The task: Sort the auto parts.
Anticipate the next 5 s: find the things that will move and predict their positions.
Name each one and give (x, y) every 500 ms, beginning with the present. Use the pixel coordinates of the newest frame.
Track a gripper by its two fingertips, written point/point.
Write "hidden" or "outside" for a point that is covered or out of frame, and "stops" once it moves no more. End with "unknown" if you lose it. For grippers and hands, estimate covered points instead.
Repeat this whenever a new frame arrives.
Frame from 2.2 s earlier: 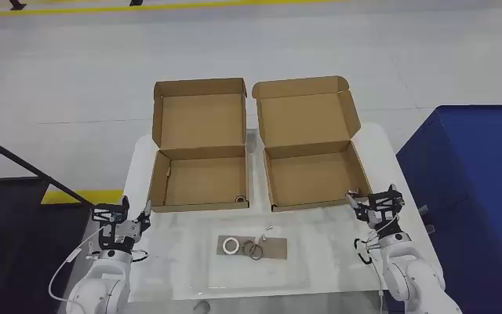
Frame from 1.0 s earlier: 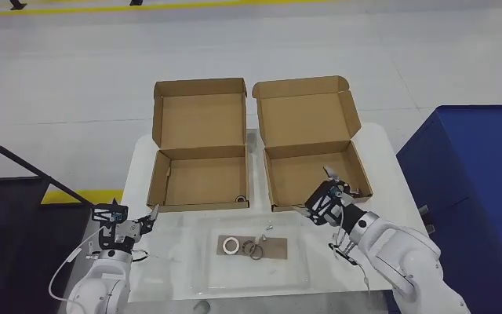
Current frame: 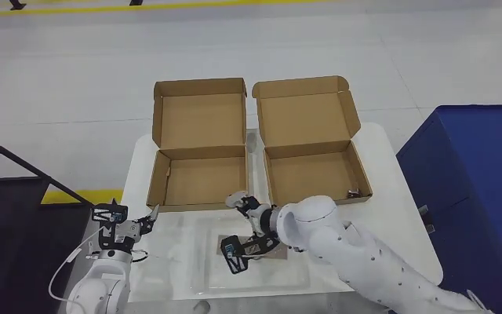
right gripper: (231, 245)/(227, 203) (221, 257)/(205, 219) (225, 254)/(212, 232) (227, 252)/(219, 240) (229, 250)/(222, 241) (230, 248)/(223, 240) (231, 247)/(224, 239) (229, 250)/(222, 238) (226, 249)/(220, 238) (229, 249)/(223, 239) (233, 247)/(228, 238)

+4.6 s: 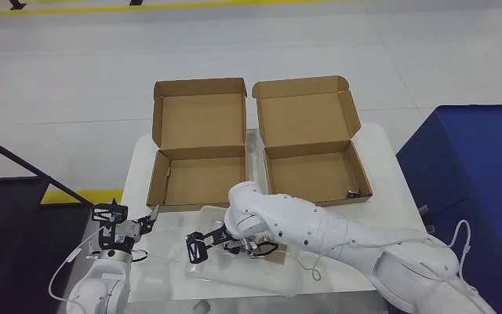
thick silver metal collar: (230, 244) (231, 244) (231, 245) (230, 246) (226, 250) (215, 258) (205, 263) (217, 248) (218, 266) (219, 284) (230, 267)
right gripper: (230, 249)/(224, 239) (234, 246)/(229, 238) (233, 246)/(228, 238) (231, 247)/(226, 239) (226, 249)/(221, 243) (215, 257)/(210, 251) (205, 261)/(200, 254) (215, 245)/(212, 237) (214, 262)/(207, 255) (213, 280)/(203, 273) (223, 265)/(210, 261)

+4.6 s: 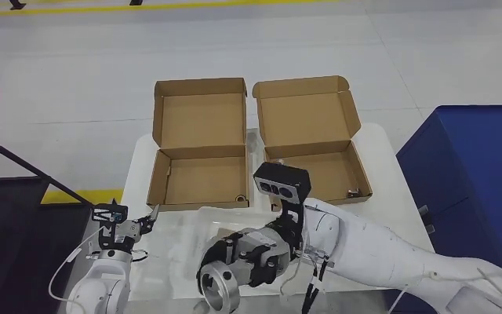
thick silver metal collar: (219, 288) (233, 262) (247, 235) (260, 199) (210, 213) (214, 244) (266, 248) (285, 256) (281, 290) (271, 276) (248, 224)
right gripper: (213, 283)/(202, 276) (225, 260)/(213, 257) (238, 236)/(224, 237) (254, 196)/(240, 195) (208, 209)/(204, 201) (209, 239)/(201, 235) (257, 247)/(243, 253) (276, 255)/(259, 262) (272, 286)/(255, 287) (262, 271)/(244, 268) (239, 218)/(221, 214)

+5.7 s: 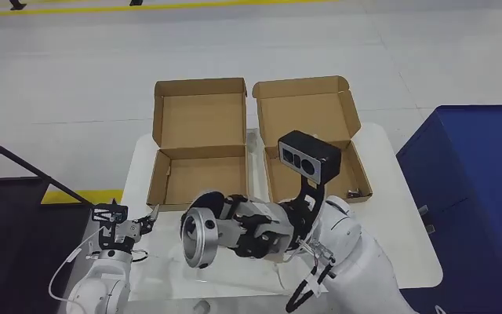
thick silver metal collar: (199, 238) (209, 146) (213, 157) (211, 160) (209, 162) (206, 165) (208, 173) (205, 175) (206, 178) (212, 183) (214, 186)
right gripper: (196, 230)/(190, 217) (209, 143)/(214, 131) (213, 156)/(216, 149) (211, 159)/(214, 152) (209, 161)/(212, 154) (207, 163)/(209, 157) (208, 171)/(210, 165) (206, 174)/(207, 168) (207, 177)/(209, 170) (213, 182)/(214, 175) (205, 181)/(210, 170)

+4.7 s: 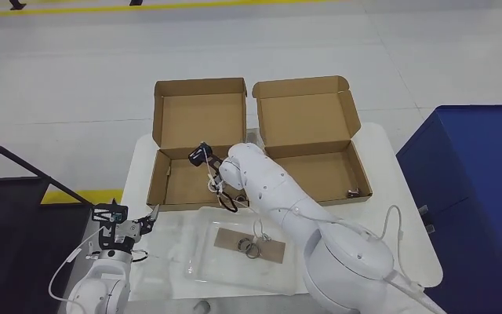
right gripper: (215, 184)/(217, 177) (199, 179)/(206, 165) (189, 190)/(189, 173) (194, 203)/(188, 186) (203, 213)/(198, 196) (217, 233)/(213, 216) (235, 247)/(233, 231) (246, 252)/(244, 237) (246, 251)/(243, 237) stops

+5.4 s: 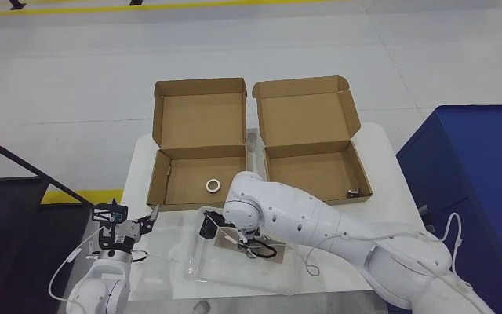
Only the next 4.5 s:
thin dark metal ring: (245, 245) (245, 245) (239, 245) (233, 245) (227, 245) (227, 246) (227, 246) (226, 246) (222, 250) (218, 255)
right gripper: (243, 247)/(243, 237) (243, 246)/(243, 238) (238, 245)/(238, 238) (232, 244)/(233, 237) (227, 243)/(227, 237) (227, 244)/(228, 238) (227, 245)/(228, 239) (226, 244)/(227, 239) (222, 247)/(223, 242) (218, 251)/(218, 246)

